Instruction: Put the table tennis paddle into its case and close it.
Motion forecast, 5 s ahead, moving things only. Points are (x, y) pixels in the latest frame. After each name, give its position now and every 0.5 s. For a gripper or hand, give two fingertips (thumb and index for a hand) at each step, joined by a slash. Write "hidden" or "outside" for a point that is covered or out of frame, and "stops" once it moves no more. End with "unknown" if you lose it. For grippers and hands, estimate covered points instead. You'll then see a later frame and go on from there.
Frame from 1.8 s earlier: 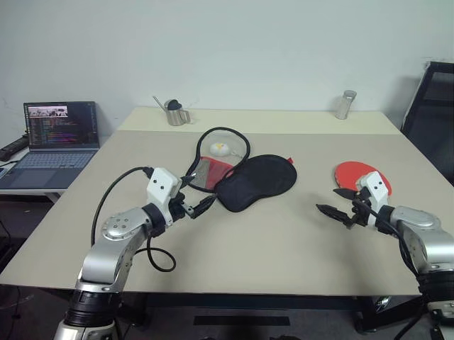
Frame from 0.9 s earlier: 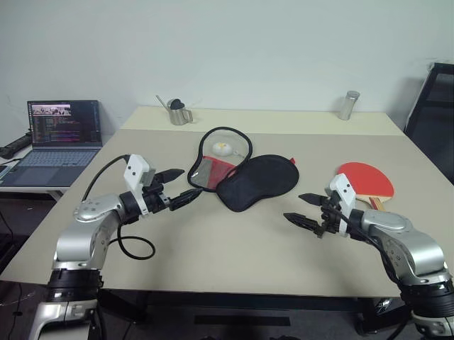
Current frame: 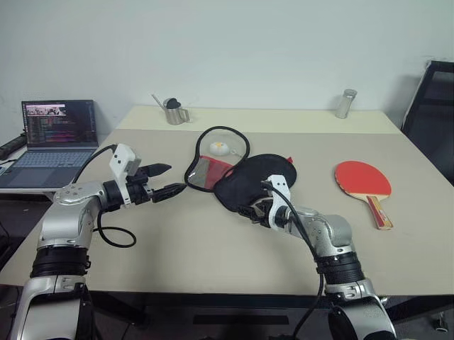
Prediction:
red and black paddle case: (240, 172) (238, 171) (238, 173) (244, 189) (248, 203) (264, 191) (266, 187) stops
white plush duck keychain: (221, 149) (219, 149) (219, 149) (223, 154) (221, 165) (230, 160) stops
left gripper: (172, 166)/(187, 185) (172, 166)/(188, 185) (174, 173)/(189, 192) (183, 185)/(196, 206) (189, 190)/(201, 213) (194, 188)/(204, 210) (196, 186)/(207, 209) (202, 185)/(213, 208) (216, 181)/(225, 206) (226, 176)/(234, 204) (228, 173)/(236, 200)
right gripper: (251, 201)/(235, 209) (236, 198)/(227, 203) (245, 200)/(240, 203) (268, 215)/(265, 218) (287, 223)/(284, 227) (302, 212)/(298, 216) (306, 205)/(302, 209) (320, 190)/(310, 198) (353, 183)/(338, 192) (368, 190)/(354, 197) (366, 198)/(355, 203)

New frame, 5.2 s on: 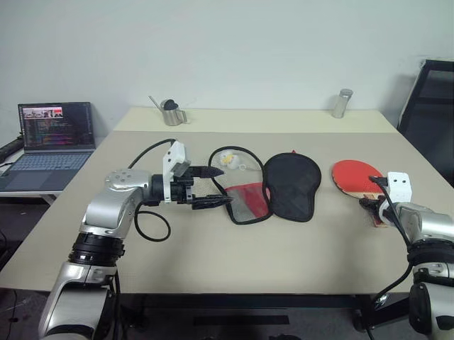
red table tennis paddle: (362, 185) (355, 163) (299, 161) (296, 173) (297, 174) (294, 178) stops
red and black paddle case: (267, 186) (267, 186) (267, 186) (267, 186) (267, 186) (267, 186) (267, 186) (267, 186) (267, 186) (282, 180) (296, 185)
left gripper: (224, 172)/(233, 199) (209, 178)/(219, 203) (210, 177)/(220, 202) (212, 176)/(221, 201) (212, 176)/(221, 201) (211, 177)/(221, 203) (190, 171)/(206, 192) (194, 181)/(210, 196) (209, 177)/(226, 190) (245, 164)/(260, 180) (270, 163)/(286, 181)
right gripper: (366, 198)/(359, 202) (362, 181)/(353, 184) (306, 181)/(299, 185) (301, 190)/(293, 193) (299, 190)/(292, 193) (299, 191)/(285, 198) (309, 162)/(283, 174) (295, 164)/(279, 188) (304, 164)/(288, 188) (323, 159)/(304, 182) (331, 165)/(311, 184)

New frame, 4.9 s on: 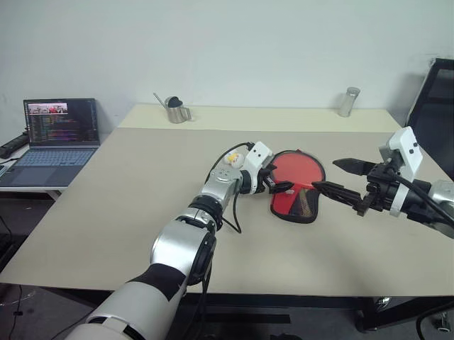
red table tennis paddle: (295, 178) (295, 178) (295, 178) (290, 178) (287, 177) (262, 183) (249, 202) (248, 222) (250, 229) stops
red and black paddle case: (297, 185) (295, 185) (294, 185) (289, 184) (286, 183) (262, 188) (249, 209) (248, 230) (250, 237) stops
white plush duck keychain: (232, 159) (232, 159) (232, 159) (229, 159) (227, 159) (221, 159) (208, 168) (209, 177) (212, 181) stops
left gripper: (277, 166)/(294, 184) (242, 151)/(256, 168) (217, 147)/(230, 165) (214, 147)/(228, 165) (210, 149)/(224, 167) (202, 181)/(210, 200) (201, 203)/(206, 225) (196, 214)/(198, 239) (196, 217)/(197, 243) (195, 209)/(198, 233) (192, 199)/(200, 220)
right gripper: (332, 162)/(311, 183) (329, 178)/(307, 184) (326, 187)/(306, 190) (311, 187)/(297, 191) (301, 188)/(294, 192) (274, 194)/(270, 197) (264, 214)/(260, 217) (264, 235)/(259, 238) (267, 241)/(262, 244) (270, 227)/(258, 234) (273, 208)/(252, 221)

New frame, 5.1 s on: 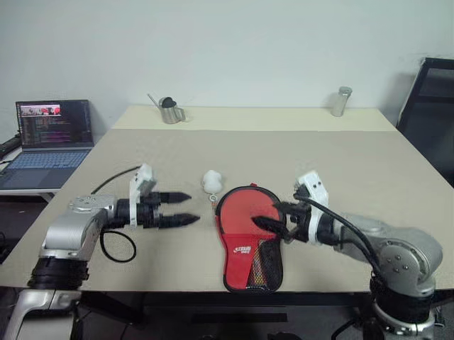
white plush duck keychain: (212, 182) (213, 182) (215, 182) (217, 181) (219, 181) (215, 180) (211, 179) (213, 177) (225, 176) (234, 174) (240, 170)
left gripper: (192, 197)/(200, 217) (194, 182)/(208, 198) (205, 180)/(221, 192) (214, 178)/(233, 188) (214, 179)/(228, 186) (211, 180)/(222, 183) (208, 178)/(219, 182) (209, 176)/(220, 181) (221, 174)/(231, 179) (229, 173)/(238, 178) (236, 168)/(243, 173)
right gripper: (273, 205)/(251, 218) (262, 198)/(242, 213) (254, 199)/(234, 214) (248, 199)/(226, 214) (250, 195)/(229, 210) (249, 194)/(229, 209) (246, 203)/(226, 220) (243, 211)/(224, 230) (248, 211)/(230, 230) (255, 213)/(238, 233) (259, 215)/(241, 236)

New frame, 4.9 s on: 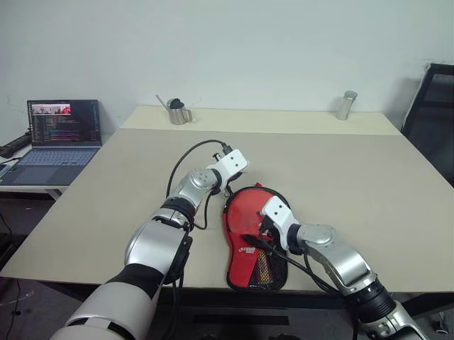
left gripper: (236, 169)/(243, 174) (240, 166)/(246, 171) (247, 169)/(251, 174) (252, 169)/(255, 174) (256, 170)/(260, 176) (261, 171)/(264, 178) (260, 166)/(265, 185) (259, 166)/(269, 191) (245, 157)/(264, 184) (218, 158)/(234, 181) (201, 170)/(216, 191)
right gripper: (258, 215)/(240, 236) (260, 216)/(241, 237) (259, 217)/(241, 238) (258, 218)/(239, 239) (258, 219)/(240, 239) (256, 220)/(238, 241) (256, 221)/(237, 242) (255, 222)/(237, 243) (255, 225)/(237, 247) (267, 214)/(250, 234) (266, 201)/(251, 221)
human hand: outside outside outside outside outside (2, 132)/(13, 135) (4, 146)/(13, 147) outside outside outside outside

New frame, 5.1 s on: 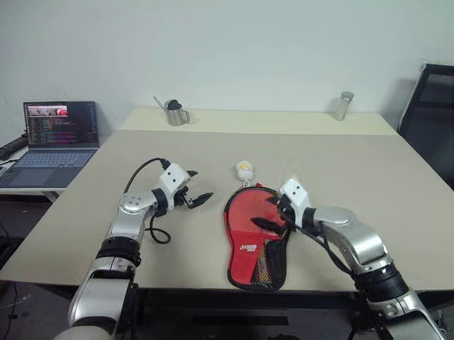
red table tennis paddle: (256, 229) (256, 229) (256, 229) (251, 232) (246, 234) (244, 237) (242, 242) (245, 242) stops
red and black paddle case: (256, 237) (256, 237) (256, 237) (252, 239) (247, 242) (245, 244) (243, 250) (245, 250) (247, 250) stops
white plush duck keychain: (244, 171) (244, 171) (244, 171) (238, 172) (233, 174) (230, 174) (231, 176) (233, 176) (237, 176) (243, 177) (246, 178)
left gripper: (198, 173)/(214, 193) (201, 175)/(217, 195) (199, 174)/(216, 193) (197, 181)/(214, 201) (198, 181)/(214, 201) (201, 183)/(219, 203) (203, 176)/(219, 195) (198, 177)/(216, 185) (217, 179)/(233, 186) (228, 179)/(245, 187) (240, 175)/(259, 188)
right gripper: (265, 199)/(250, 219) (285, 186)/(267, 198) (277, 189)/(265, 194) (270, 191)/(264, 194) (262, 193)/(257, 196) (260, 194)/(254, 197) (255, 195)/(250, 200) (262, 180)/(254, 185) (265, 190)/(257, 196) (269, 193)/(260, 199) (270, 192)/(261, 198)

